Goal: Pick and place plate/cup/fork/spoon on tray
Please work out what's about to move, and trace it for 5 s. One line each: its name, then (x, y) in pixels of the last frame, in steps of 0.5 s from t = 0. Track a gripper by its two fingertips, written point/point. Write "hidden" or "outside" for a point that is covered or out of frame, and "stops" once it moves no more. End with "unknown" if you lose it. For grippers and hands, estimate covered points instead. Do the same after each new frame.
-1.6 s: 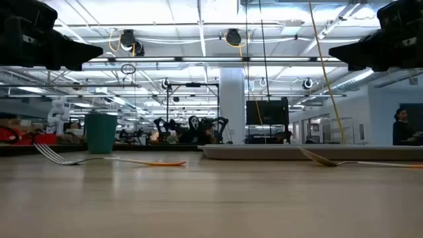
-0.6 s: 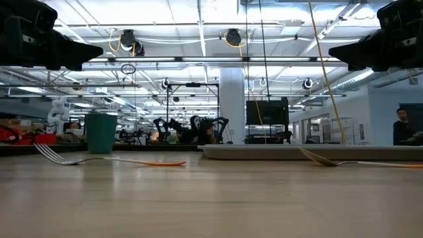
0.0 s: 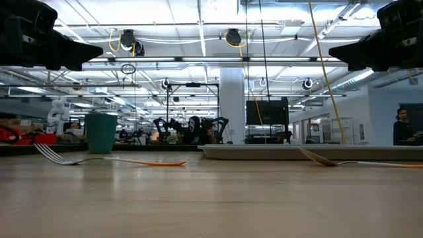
robot's left gripper: (102, 51)/(102, 51) (102, 51)/(102, 51) (102, 52)/(102, 51) (102, 52)/(102, 51) (102, 52)/(102, 51) (102, 51)/(102, 51) (102, 51)/(102, 51) (102, 51)/(102, 51) (102, 51)/(102, 51) (102, 44)/(102, 43) (102, 30)/(102, 30)
robot's right gripper: (331, 61)/(331, 61) (331, 61)/(331, 61) (331, 61)/(331, 61) (331, 61)/(331, 61) (331, 61)/(331, 61) (331, 61)/(331, 61) (331, 61)/(331, 61) (331, 61)/(331, 61) (331, 58)/(331, 58) (331, 58)/(331, 58) (330, 47)/(330, 47)

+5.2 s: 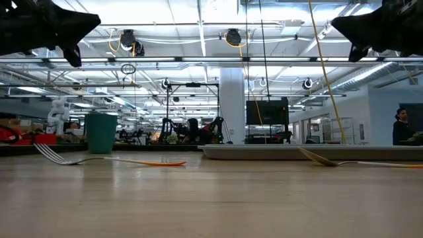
robot's left gripper: (100, 20)/(99, 18) (113, 11)/(110, 3) (147, 14)/(147, 8) (147, 24)/(148, 21) (148, 60)/(149, 59) (136, 73)/(140, 73) (121, 72)/(124, 71) (110, 85)/(112, 84) (109, 98)/(110, 98) (109, 100)/(111, 100) (106, 115)/(108, 115)
robot's right gripper: (333, 24)/(333, 24) (325, 11)/(320, 19) outside/(291, 3) (268, 5)/(266, 10) (265, 61)/(264, 62) (268, 69)/(267, 71) (247, 37)/(248, 39) (242, 24)/(244, 25) (246, 39)/(248, 39) (248, 41)/(249, 42) (249, 43)/(250, 44)

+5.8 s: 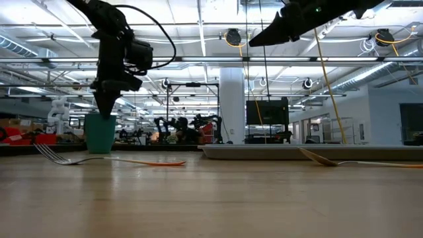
green cup: (100, 134) (119, 121) (138, 111) (163, 110) (188, 109) (209, 109) (214, 112) (220, 116) (222, 114) (222, 109) (218, 103)
robot's left gripper: (105, 120)/(106, 121) (105, 123)/(106, 123) (152, 86)/(152, 86) (185, 72)/(185, 72) (203, 91)/(203, 91) (212, 100)/(212, 100) (220, 106)/(220, 106) (219, 106)/(219, 106) (219, 109)/(219, 109) (214, 103)/(214, 103) (214, 112)/(214, 112)
robot's right gripper: (249, 45)/(250, 45) (253, 52)/(254, 51) (264, 38)/(266, 37) (272, 31)/(274, 30) (276, 33)/(278, 32) (276, 34)/(278, 32) (277, 36)/(280, 37) (288, 45)/(289, 48) (292, 44)/(292, 47) (288, 39)/(288, 42) (287, 40)/(288, 44)

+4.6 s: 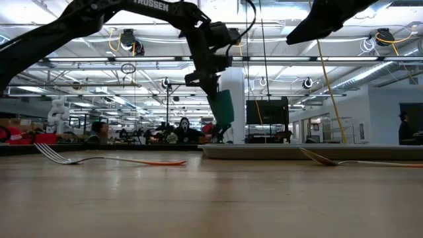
green cup: (221, 108) (217, 102) (212, 95) (208, 89) stops
gray tray: (316, 152) (316, 152) (316, 152) (316, 152) (316, 152) (312, 152) (302, 151) (290, 151) (266, 153) (242, 153) (250, 154)
orange-handled spoon: (364, 162) (364, 162) (364, 162) (364, 162) (364, 162) (364, 162) (364, 162) (364, 162) (364, 162) (366, 162) (375, 164)
robot's left gripper: (216, 101)/(216, 101) (214, 110)/(214, 110) (216, 87)/(215, 87) (202, 79)/(202, 79) stops
robot's right gripper: (287, 39)/(287, 42) (290, 45)/(291, 48) (313, 84)/(310, 86) (349, 133)/(340, 131) (361, 146)/(349, 140) (353, 156)/(344, 151) (340, 160)/(338, 158) (318, 152)/(316, 151) (289, 161)/(288, 160) (274, 161)/(272, 160) (279, 161)/(278, 160)

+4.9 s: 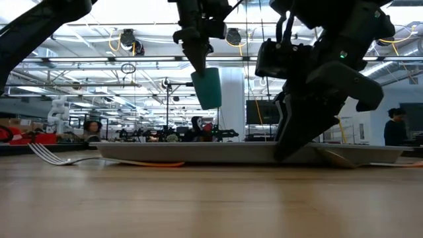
green cup: (207, 88) (206, 89) (195, 94) (181, 109) (172, 124) (172, 123) (173, 127) (173, 130) stops
orange-handled fork: (105, 159) (91, 158) stops
robot's left gripper: (203, 77)/(203, 77) (202, 77)/(202, 77) (192, 80)/(192, 80) (178, 101)/(178, 101) (171, 113)/(171, 113) (169, 109)/(169, 109) (172, 109)/(171, 109) (173, 110)/(173, 110) (167, 108)/(166, 108) (197, 77)/(198, 77) (245, 37)/(245, 37)
robot's right gripper: (279, 161)/(278, 160) (278, 149)/(273, 148) (269, 59)/(263, 65) (291, 2)/(292, 8) (302, 6)/(303, 12) (304, 11)/(306, 16) (304, 11)/(306, 16) (304, 10)/(306, 16) (304, 10)/(306, 16) (306, 8)/(307, 14) (316, 30)/(319, 32)

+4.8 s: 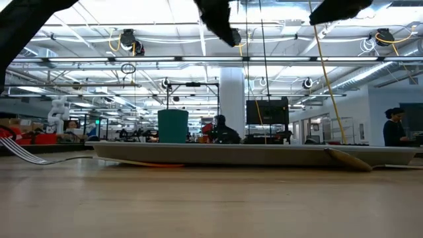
robot's left gripper: (235, 45)/(235, 44) (271, 7)/(272, 6) outside outside outside outside (130, 43)/(131, 41) (84, 92)/(83, 90) (85, 100)/(84, 99) (65, 102)/(64, 101) (65, 100)/(64, 99)
robot's right gripper: (310, 17)/(311, 22) (320, 43)/(323, 44) (328, 51)/(331, 51) (319, 41)/(322, 43) (323, 46)/(325, 48) (317, 39)/(319, 42) (314, 36)/(315, 38) (300, 14)/(301, 16) (314, 84)/(311, 81) (333, 115)/(330, 110) (357, 141)/(347, 137)

